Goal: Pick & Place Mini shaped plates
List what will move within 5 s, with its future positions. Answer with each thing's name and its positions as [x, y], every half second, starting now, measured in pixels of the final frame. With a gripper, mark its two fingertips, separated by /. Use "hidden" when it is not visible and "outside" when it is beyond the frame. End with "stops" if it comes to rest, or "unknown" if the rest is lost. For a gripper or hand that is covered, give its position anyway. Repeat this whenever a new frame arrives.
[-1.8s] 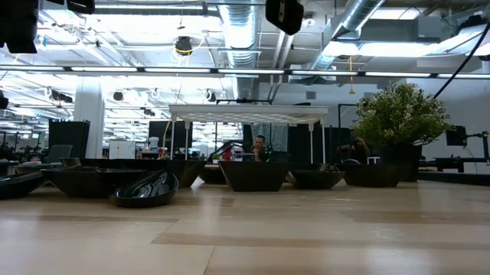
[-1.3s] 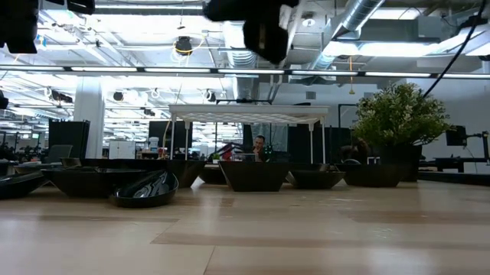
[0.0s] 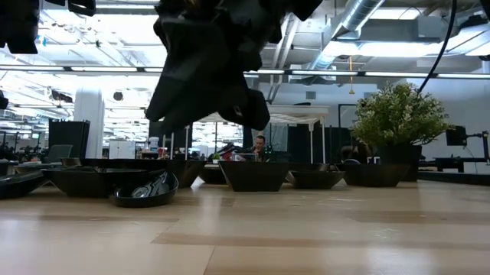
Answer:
small black teardrop plate: [145, 189] [145, 189] [145, 189] [145, 189] [145, 189] [145, 189] [150, 190] [154, 190] stops
right gripper: [150, 118]/[163, 131] [158, 135]/[175, 146] [162, 138]/[178, 150] [175, 165]/[186, 174] [174, 166]/[185, 175] [168, 154]/[184, 168] [169, 166]/[183, 176] [170, 178]/[182, 185] [168, 171]/[179, 181] [165, 163]/[176, 176] [169, 181]/[181, 188]

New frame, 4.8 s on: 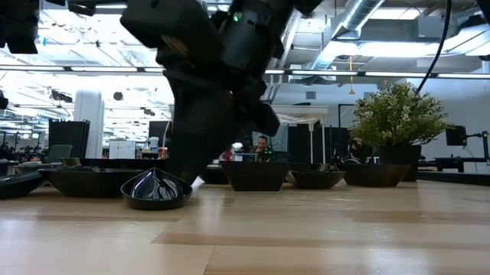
small black teardrop plate: [156, 190] [158, 191] [159, 191] [167, 191] [185, 191] [197, 161] [184, 73] [215, 25] [254, 17] [280, 15] [295, 43]
right gripper: [169, 178]/[181, 186] [168, 186]/[182, 191] [170, 191]/[182, 193] [175, 192]/[182, 192] [191, 192]/[196, 191] [205, 163]/[210, 161] [191, 74]/[197, 74] [220, 23]/[226, 25] [258, 15]/[263, 16] [286, 13]/[290, 15] [301, 42]/[304, 43]

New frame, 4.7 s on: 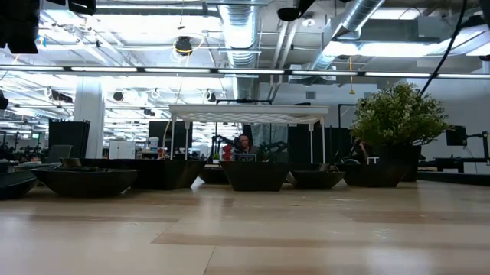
small black teardrop plate: [289, 14] [298, 58] [299, 84] [300, 84] [302, 75] [305, 79] [305, 84] [301, 89] [300, 99] [300, 103] [300, 105]
right gripper: [295, 13]/[299, 15] [304, 56]/[307, 57] [305, 82]/[308, 82] [306, 83]/[309, 84] [308, 75]/[311, 76] [311, 79]/[314, 80] [311, 84]/[314, 85] [307, 89]/[310, 89] [307, 99]/[310, 99] [307, 102]/[311, 102] [307, 104]/[311, 105]

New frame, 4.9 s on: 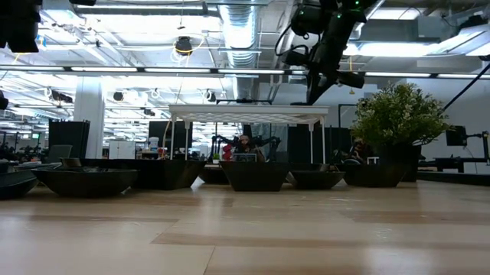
right gripper: [308, 104]/[311, 105] [306, 103]/[311, 105] [305, 102]/[311, 105] [308, 96]/[315, 98] [307, 97]/[314, 99] [305, 96]/[312, 98] [304, 64]/[310, 69] [321, 14]/[327, 17] [343, 5]/[347, 8] outside outside

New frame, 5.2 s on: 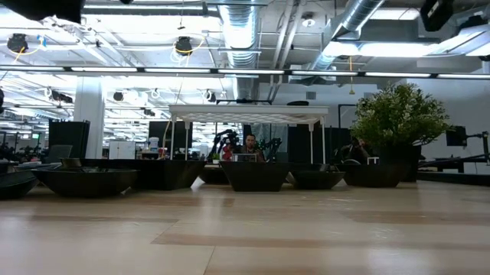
left gripper: [130, 1]/[125, 3] [119, 2]/[113, 5] outside outside outside outside outside outside [0, 151]/[0, 147] [1, 159]/[0, 154] [1, 172]/[0, 165]

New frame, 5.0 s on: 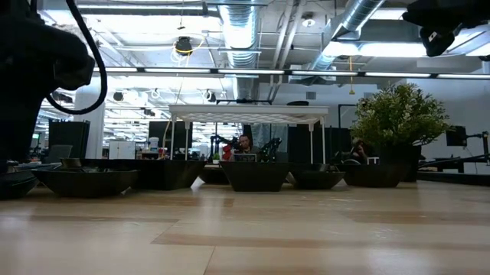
left gripper: [2, 173]/[0, 166] [2, 174]/[0, 168] [13, 143]/[4, 135] outside outside outside outside [1, 168]/[0, 162] [2, 182]/[0, 175] [3, 190]/[2, 180] [5, 197]/[4, 183]

